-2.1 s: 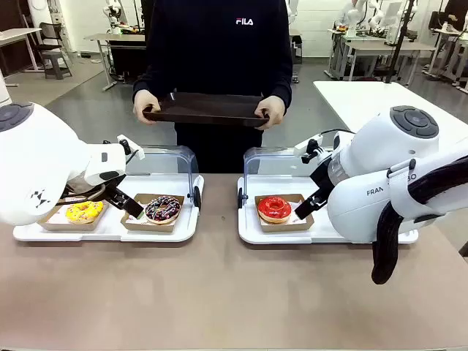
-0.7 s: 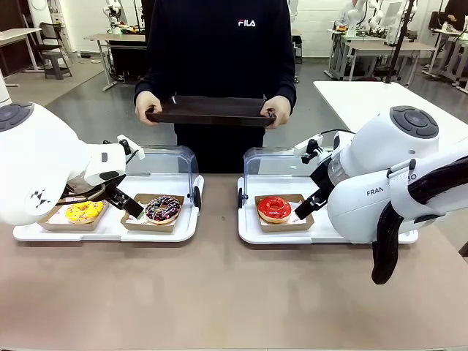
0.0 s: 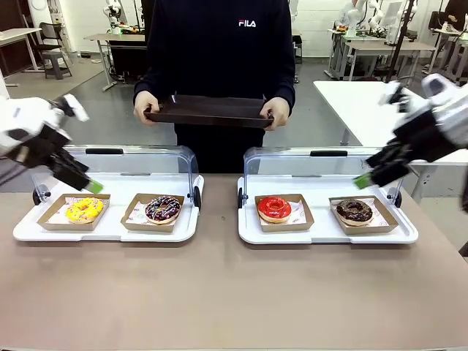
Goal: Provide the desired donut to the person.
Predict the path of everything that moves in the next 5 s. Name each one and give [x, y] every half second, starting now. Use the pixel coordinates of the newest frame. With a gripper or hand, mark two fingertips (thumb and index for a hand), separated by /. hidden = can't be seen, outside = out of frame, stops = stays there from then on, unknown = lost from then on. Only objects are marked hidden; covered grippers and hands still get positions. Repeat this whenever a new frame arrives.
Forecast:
dark serving tray: [211, 111] [211, 110] [211, 110] [211, 110] [211, 110] [212, 109] [213, 109] [212, 108] [213, 110] [212, 112] [221, 111]
hand on the left: [157, 111]/[155, 123] [157, 110]/[155, 121] [158, 111]/[156, 122] [158, 111]/[156, 122] [159, 111]/[157, 122] [160, 111]/[158, 123] [160, 112]/[158, 124] [158, 112]/[152, 136] [161, 116]/[152, 146] stops
hand on the right: [262, 115]/[266, 129] [263, 116]/[265, 129] [263, 116]/[265, 129] [263, 117]/[265, 129] [263, 117]/[266, 129] [264, 117]/[266, 128] [266, 115]/[269, 125] [265, 109]/[274, 117] [262, 109]/[272, 116] [263, 108]/[273, 116] [274, 107]/[283, 116]
robot's left gripper: [101, 192]/[88, 174] [60, 185]/[52, 166] [36, 183]/[30, 164] [30, 185]/[26, 165] [25, 180]/[22, 159] [23, 179]/[21, 157] stops
robot's right gripper: [369, 166]/[357, 186] [409, 157]/[403, 180] [424, 149]/[418, 173] [431, 141]/[428, 167] [432, 141]/[430, 168] [430, 143]/[429, 171] [435, 142]/[433, 169] stops

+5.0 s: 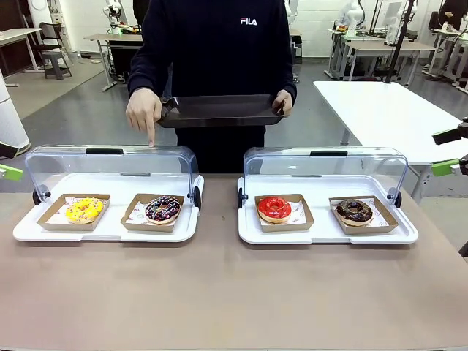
sprinkled chocolate donut in cardboard box: [153, 212] [153, 212] [153, 212] [153, 212] [153, 212] [153, 212] [156, 210] [152, 206] [147, 203] [127, 184] [86, 165]
hand on the left: [159, 118]/[151, 146] [159, 118]/[151, 146] [159, 118]/[151, 146] [159, 118]/[151, 146] [159, 119]/[151, 146] [159, 119]/[151, 146] [160, 119]/[152, 146] [160, 119]/[152, 146] [157, 114]/[151, 136] [160, 108]/[157, 121] [163, 114]/[155, 122]
robot's left gripper: [22, 177]/[18, 155] [30, 179]/[26, 156] [92, 222]/[96, 195] [120, 225]/[122, 197] [127, 227]/[130, 200] [129, 227]/[132, 211] [131, 226]/[133, 214] [132, 224]/[132, 223] [127, 222]/[127, 221] [100, 206]/[101, 205] [41, 184]/[41, 183]

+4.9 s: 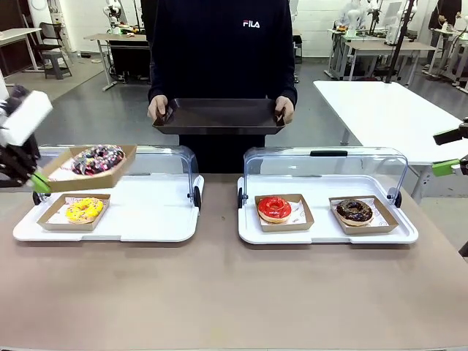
sprinkled chocolate donut in cardboard box: [88, 167] [80, 156] [80, 156] [80, 156] [81, 155] [84, 150] [86, 144] [141, 118] [179, 117] [183, 121] [182, 124]
dark serving tray: [219, 116] [217, 116] [215, 116] [213, 120] [211, 131] [210, 132] [210, 134] [210, 133] [211, 130] stops
hand on the left: [163, 113]/[155, 122] [162, 115]/[153, 122] [159, 115]/[150, 121] [152, 120]/[143, 126] [142, 126]/[133, 132] stops
hand on the right: [277, 112]/[284, 123] [275, 113]/[282, 123] [275, 113]/[281, 122] [279, 116]/[284, 126] [283, 130]/[289, 138] [283, 130]/[288, 139] [283, 131]/[288, 140] [285, 129]/[290, 138] [288, 126]/[292, 136] stops
robot's left gripper: [48, 190]/[48, 190] [40, 180]/[40, 179] [40, 180]/[40, 180] [40, 180]/[40, 180] [40, 180]/[40, 180] [40, 180]/[40, 180] [45, 171]/[45, 170] [120, 127]/[120, 126] [158, 127]/[158, 127] [159, 135]/[162, 126] [160, 134]/[163, 123]

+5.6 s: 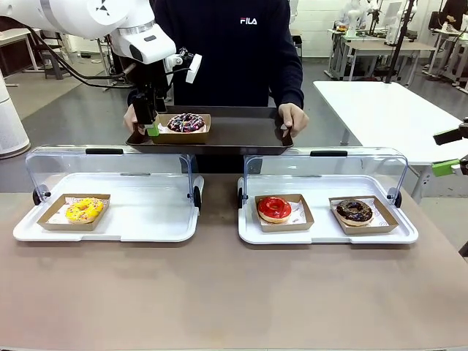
sprinkled chocolate donut in cardboard box: [181, 128] [181, 129] [181, 129] [181, 127] [182, 116] [183, 116] [184, 117] [185, 117] [183, 116] stops
dark serving tray: [211, 130] [211, 131] [211, 132] [210, 129] [210, 119] [210, 119] [210, 120] [209, 120] [207, 119] stops
hand on the left: [140, 127]/[133, 132] [140, 128]/[133, 133] [140, 129]/[133, 134] [141, 125]/[135, 131] [143, 113]/[141, 122] [147, 114]/[144, 122] [150, 114]/[146, 122] [152, 114]/[147, 121] [150, 114]/[145, 120] stops
hand on the right: [287, 126]/[292, 136] [287, 127]/[292, 137] [287, 128]/[291, 137] [282, 126]/[287, 134] [275, 114]/[280, 124] [273, 115]/[278, 125] [272, 116]/[276, 126] [270, 116]/[274, 125] [268, 115]/[272, 124] [269, 116]/[272, 127] [273, 121]/[281, 139]
robot's left gripper: [155, 135]/[164, 114] [155, 137]/[164, 116] [155, 136]/[164, 115] [136, 127]/[145, 103] [75, 165]/[80, 138] [47, 174]/[53, 146] [48, 178]/[53, 150] [40, 181]/[45, 155] stops

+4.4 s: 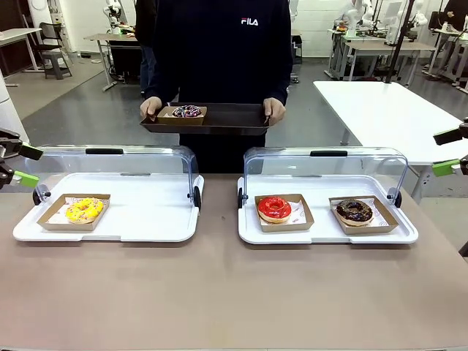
sprinkled chocolate donut in cardboard box: [182, 116] [181, 115] [176, 115] [170, 115] [166, 115] [175, 116] [181, 117] stops
dark serving tray: [206, 119] [205, 119] [200, 118] [194, 118] [190, 117] [199, 118] [205, 119] stops
hand on the left: [150, 114]/[144, 120] [149, 114]/[143, 119] [145, 114]/[139, 118] [139, 113]/[134, 118] [134, 113]/[130, 118] [143, 115]/[138, 120] [149, 115]/[144, 121] stops
hand on the right: [268, 115]/[271, 124] [272, 120]/[279, 137] [275, 124]/[282, 145] stops
robot's right gripper: [435, 142]/[433, 170] [435, 142]/[433, 170] [435, 142]/[433, 170] [435, 142]/[433, 170] [435, 142]/[433, 170] [435, 142]/[433, 170] [433, 141]/[431, 169] [325, 146]/[321, 173] [305, 176]/[304, 202] [303, 175]/[302, 202] [294, 210]/[298, 237]

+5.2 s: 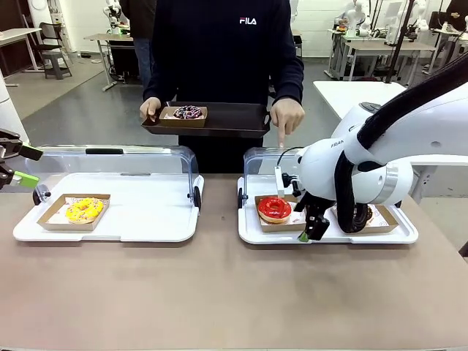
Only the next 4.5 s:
red glazed donut in cardboard box: [284, 213] [284, 213] [284, 213] [283, 212] [283, 212] [289, 211] [293, 180] [299, 172] stops
hand on the left: [151, 114]/[145, 121] [150, 114]/[144, 120] [150, 114]/[144, 120] [150, 114]/[144, 120] [149, 114]/[143, 120] [150, 114]/[144, 120] [151, 115]/[145, 121] [149, 114]/[144, 122] [148, 115]/[143, 122] [139, 112]/[136, 122]
hand on the right: [274, 124]/[281, 147] [274, 124]/[281, 147] [274, 124]/[281, 147] [274, 124]/[281, 147] [272, 116]/[275, 134] [267, 116]/[270, 128] [268, 117]/[270, 129] [268, 119]/[271, 129] [267, 118]/[270, 129] [259, 117]/[263, 127]
robot's right gripper: [297, 213]/[302, 240] [299, 211]/[305, 238] [301, 223]/[303, 230] [302, 226]/[303, 230] [301, 225]/[301, 226] [313, 225]/[313, 226] [319, 199]/[319, 200] [331, 191]/[331, 192] stops

